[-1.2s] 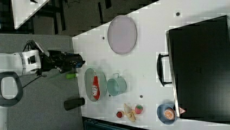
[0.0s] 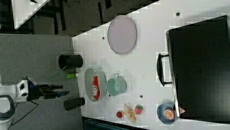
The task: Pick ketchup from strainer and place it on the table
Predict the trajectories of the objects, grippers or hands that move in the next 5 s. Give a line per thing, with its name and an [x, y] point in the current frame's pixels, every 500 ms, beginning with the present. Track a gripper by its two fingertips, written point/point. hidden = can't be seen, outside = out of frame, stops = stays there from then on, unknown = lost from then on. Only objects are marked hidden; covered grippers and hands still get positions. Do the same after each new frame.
red ketchup bottle: [96, 87] [96, 87] [96, 87] [96, 87] [95, 87] [94, 85] [93, 83] [91, 78] [89, 69] [87, 61] [98, 59]
black robot gripper: [63, 87]/[69, 93] [61, 96]/[68, 98] [74, 96]/[82, 97] [84, 94]/[92, 94] [92, 92]/[100, 92] [91, 91]/[99, 91] [90, 90]/[99, 90] [89, 85]/[98, 85] [86, 78]/[96, 78] [84, 70]/[94, 70] [94, 69]/[104, 69]

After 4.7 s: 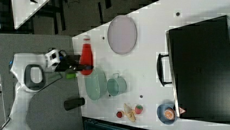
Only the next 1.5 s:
red ketchup bottle: [86, 57] [107, 61] [128, 64] [140, 66]
black robot gripper: [83, 67]/[93, 67] [102, 70]/[112, 71] [122, 73]/[132, 74] [133, 75]/[142, 76]

